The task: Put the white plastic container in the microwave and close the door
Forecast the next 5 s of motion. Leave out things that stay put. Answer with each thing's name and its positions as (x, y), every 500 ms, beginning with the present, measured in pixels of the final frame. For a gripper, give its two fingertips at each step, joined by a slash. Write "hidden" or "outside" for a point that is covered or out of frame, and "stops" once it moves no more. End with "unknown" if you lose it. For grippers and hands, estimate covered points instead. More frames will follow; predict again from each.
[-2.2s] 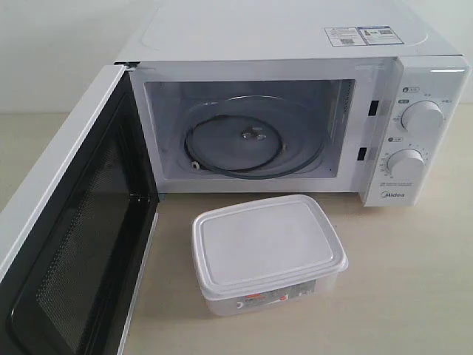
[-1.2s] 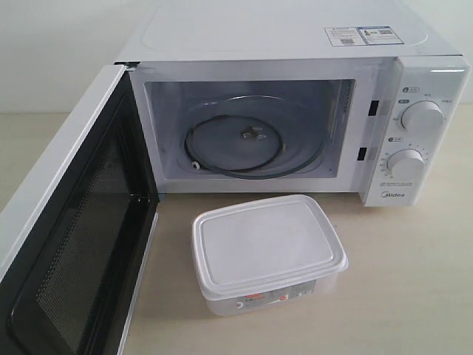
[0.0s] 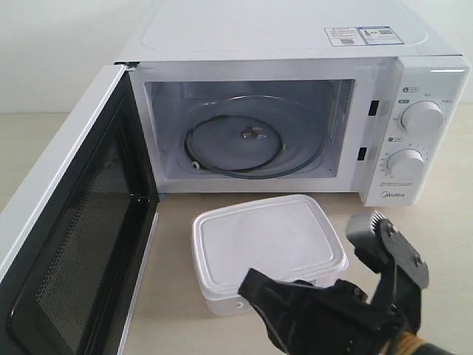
white plastic container: (268, 254) (268, 254) (268, 254) (268, 254) (268, 253) (266, 251) (264, 248) (260, 246) (253, 243) (243, 214) (233, 178)
robot's right gripper: (253, 289)/(253, 289) (283, 327)/(283, 327) (290, 297)/(299, 311) (289, 279)/(307, 311) (284, 269)/(300, 304) (275, 276)/(286, 306) (283, 260)/(292, 290) (270, 260)/(276, 285) (273, 262)/(275, 267) (273, 270)/(275, 276) (257, 212)/(258, 218)

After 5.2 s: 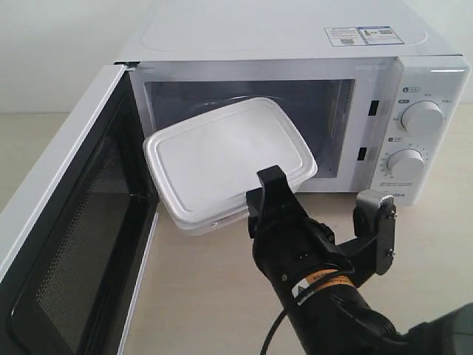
white plastic container: (229, 164) (233, 149) (236, 133) (240, 129) (242, 132) (244, 134) (244, 134) (244, 134) (243, 131) (241, 118) (241, 118)
robot's right gripper: (254, 192)/(255, 198) (259, 168)/(260, 174) (256, 150)/(257, 156) (250, 137)/(251, 143) (254, 139)/(256, 144) (243, 119)/(253, 154) (206, 157)/(231, 182) (219, 178)/(219, 178) (223, 151)/(223, 151) (225, 140)/(225, 140) (232, 170)/(232, 170)

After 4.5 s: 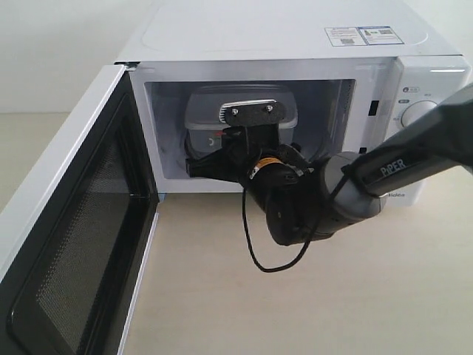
robot's right gripper: (225, 140)/(225, 140) (232, 170)/(232, 170) (239, 206)/(239, 206) (250, 255)/(250, 255) (338, 169)/(338, 169) outside outside outside outside stops

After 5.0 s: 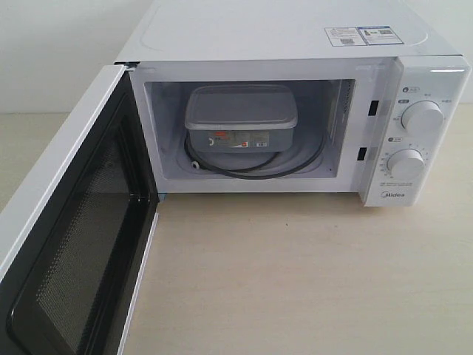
white microwave door: (75, 231) (77, 231) (80, 233) (76, 231) (76, 231) (76, 231) (168, 233) (224, 216) (251, 201) (251, 200) (256, 193)
robot's left gripper: outside outside outside outside outside outside (77, 255)/(76, 259) (184, 197)/(184, 201) (192, 192)/(193, 195) (189, 163)/(190, 165) (220, 137)/(221, 139)

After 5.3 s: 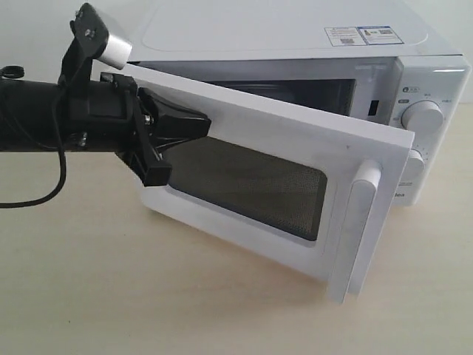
white microwave door: (268, 177) (267, 155) (263, 149) (259, 143) stops
robot's left gripper: (211, 126)/(212, 128) (216, 98)/(218, 100) (229, 81)/(230, 83) (211, 54)/(213, 56) (193, 52)/(195, 54) (191, 59)/(192, 61) stops
robot's right gripper: outside outside outside (392, 191)/(392, 191) (377, 111)/(377, 111) (367, 100)/(367, 100) (386, 119)/(386, 119) outside (347, 153)/(348, 153) (317, 123)/(317, 123) (339, 125)/(339, 125)

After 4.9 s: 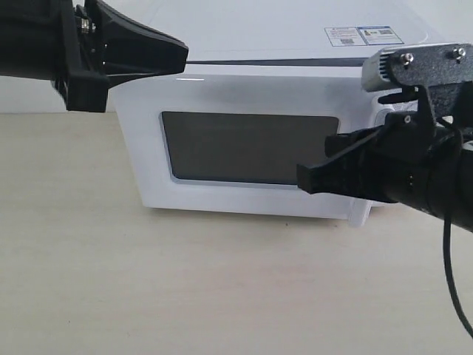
robot's left gripper: (189, 57)/(191, 59) (189, 57)/(191, 59) (189, 57)/(191, 59) (189, 57)/(191, 59) (187, 53)/(188, 55) (187, 53)/(188, 55) (187, 53)/(188, 55) (186, 53)/(188, 55) (186, 53)/(188, 55) outside outside
robot's right gripper: (331, 141)/(331, 141) (316, 108)/(316, 108) (329, 95)/(329, 95) (331, 87)/(332, 87) (324, 97)/(324, 97) (318, 96)/(318, 96) (349, 105)/(349, 105) (373, 119)/(373, 119) (371, 127)/(371, 126) stops

